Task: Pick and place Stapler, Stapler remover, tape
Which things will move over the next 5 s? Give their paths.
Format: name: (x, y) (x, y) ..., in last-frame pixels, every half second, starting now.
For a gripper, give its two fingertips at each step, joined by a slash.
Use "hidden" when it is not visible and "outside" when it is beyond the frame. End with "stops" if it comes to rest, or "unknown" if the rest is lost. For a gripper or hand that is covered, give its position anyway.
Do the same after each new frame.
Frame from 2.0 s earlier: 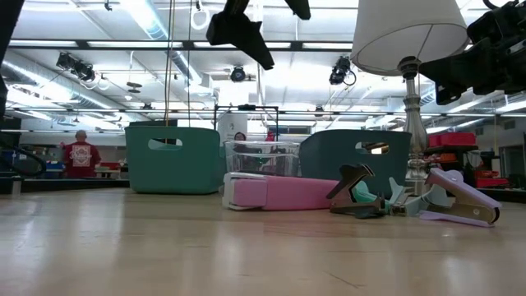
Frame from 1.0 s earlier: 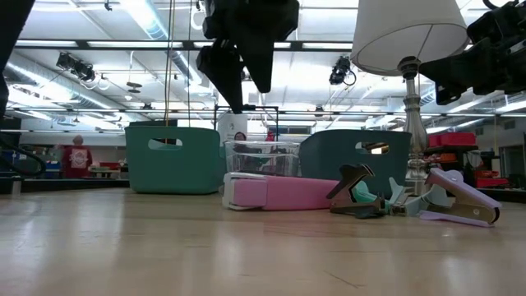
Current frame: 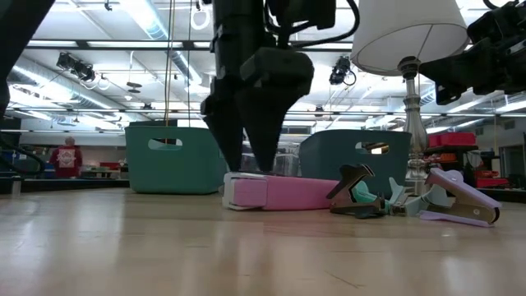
pink stapler: (285, 192) (285, 192) (285, 192) (286, 192) (287, 192) (292, 156) (294, 123) (288, 109) (281, 94) (273, 91) (263, 105)
robot's left gripper: (237, 171)/(266, 170) (242, 184)/(274, 186) (240, 193)/(272, 195) (242, 196)/(265, 198) (243, 196)/(263, 197) (248, 154)/(268, 148) (257, 102)/(277, 89) (267, 59)/(285, 47) (259, 69)/(276, 62) (249, 84)/(265, 81) (243, 92)/(260, 90)

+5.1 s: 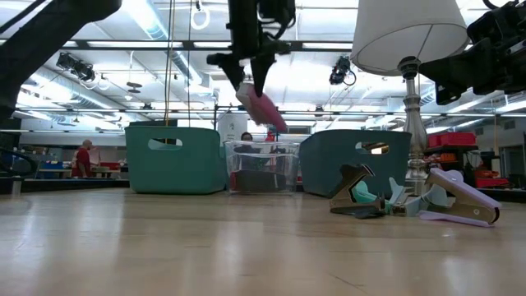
pink stapler: (261, 108) (261, 144) (260, 155) (255, 162) stops
robot's left gripper: (242, 97)/(259, 96) (244, 132)/(261, 131) (243, 146)/(261, 145) (240, 144)/(264, 143) (245, 112)/(264, 108) (255, 97)/(264, 92) (258, 86)/(261, 84) (261, 68)/(261, 68) (254, 61)/(254, 61) (225, 57)/(225, 57) (198, 56)/(198, 56)

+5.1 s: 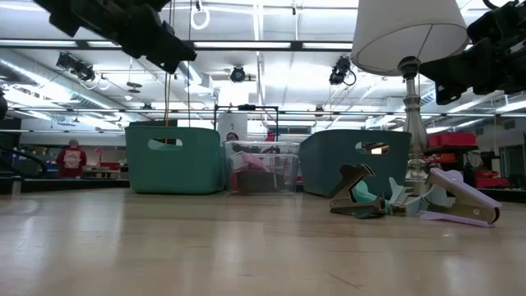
robot's left gripper: (194, 53)/(194, 53) (178, 37)/(178, 36) (155, 31)/(154, 31) (140, 38)/(139, 38) (129, 45)/(129, 45) (119, 58)/(119, 58) (118, 58)/(118, 58) (121, 61)/(121, 61) (121, 53)/(121, 52) stops

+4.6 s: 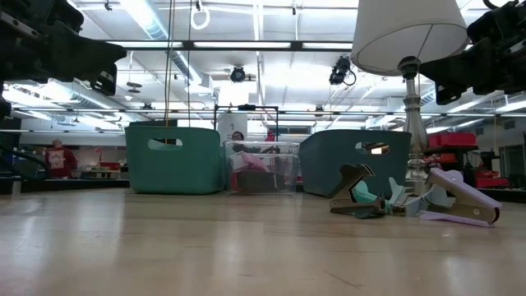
robot's right gripper: (422, 68)/(420, 69) (422, 68)/(420, 69) (424, 23)/(423, 24) outside outside outside outside outside outside outside outside

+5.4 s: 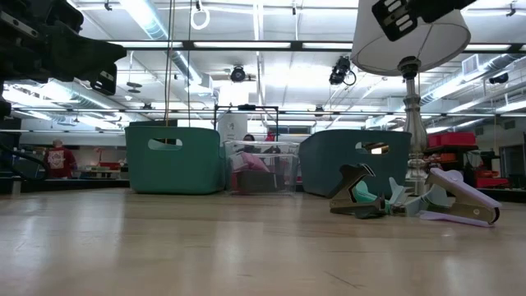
robot's right gripper: (417, 7)/(417, 7) (455, 37)/(455, 37) (486, 39)/(481, 42) (511, 30)/(502, 34) (511, 34)/(504, 39) (500, 71)/(496, 76) (465, 100)/(466, 109) (466, 108)/(478, 132) (443, 136)/(465, 161) (440, 161)/(462, 180) (431, 172)/(451, 188)

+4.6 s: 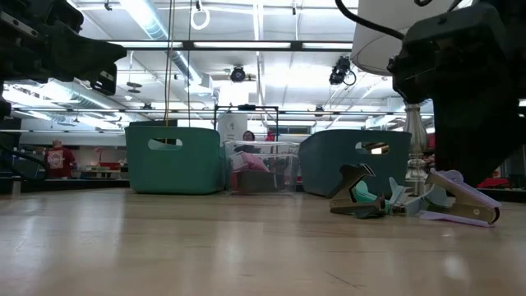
lavender staple remover: (462, 201) (461, 201) (461, 201) (461, 201) (461, 202) (449, 179) (379, 97) (329, 93) (323, 104) (333, 106) (343, 113)
robot's right gripper: (440, 168)/(462, 186) (433, 172)/(453, 188) (432, 181)/(452, 199) (432, 184)/(449, 198) (436, 187)/(443, 193) (432, 174)/(437, 180) (354, 75)/(359, 85) (318, 86)/(322, 92) (313, 96)/(317, 100) (327, 100)/(331, 103) (336, 110)/(340, 112)

